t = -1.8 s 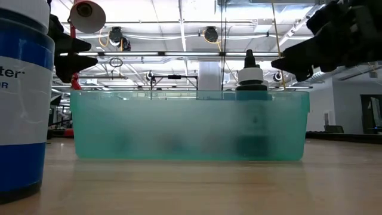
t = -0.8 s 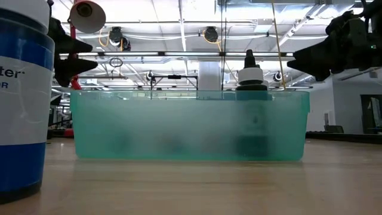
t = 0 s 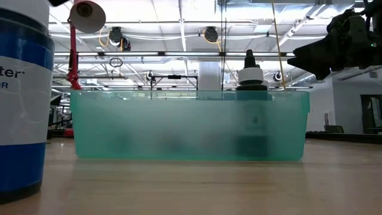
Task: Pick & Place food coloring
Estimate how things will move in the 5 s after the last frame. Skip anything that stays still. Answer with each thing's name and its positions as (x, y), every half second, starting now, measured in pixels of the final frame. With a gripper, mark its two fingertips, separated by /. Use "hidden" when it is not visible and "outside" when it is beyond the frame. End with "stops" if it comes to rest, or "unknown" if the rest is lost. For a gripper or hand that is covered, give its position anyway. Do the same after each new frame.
purple-capped food coloring bottle: hidden hidden hidden hidden hidden hidden hidden hidden (115, 66) (111, 90) (109, 104)
robot's left gripper: outside outside outside outside outside outside outside outside (118, 46)/(111, 40) (108, 78)/(99, 74) (113, 82)/(92, 72)

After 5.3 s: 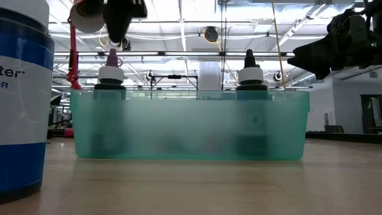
blue-capped food coloring bottle: (13, 90) (13, 90) (13, 90) (13, 90) (13, 90) (14, 89) (14, 88) (18, 88) hidden (173, 59) (161, 102)
robot's left gripper: (115, 49)/(94, 24) outside outside (87, 36)/outside (76, 32)/outside (78, 50)/outside (70, 58)/outside (50, 16)/outside outside (175, 48)/(169, 44) (163, 88)/(153, 86)

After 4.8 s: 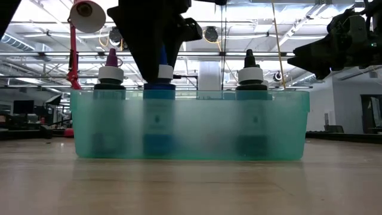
robot's left gripper: (163, 87)/(153, 85) (175, 79)/(155, 71) outside (124, 4)/outside (102, 41)/(84, 19) (100, 47)/(85, 30) (101, 50)/(88, 37) stops

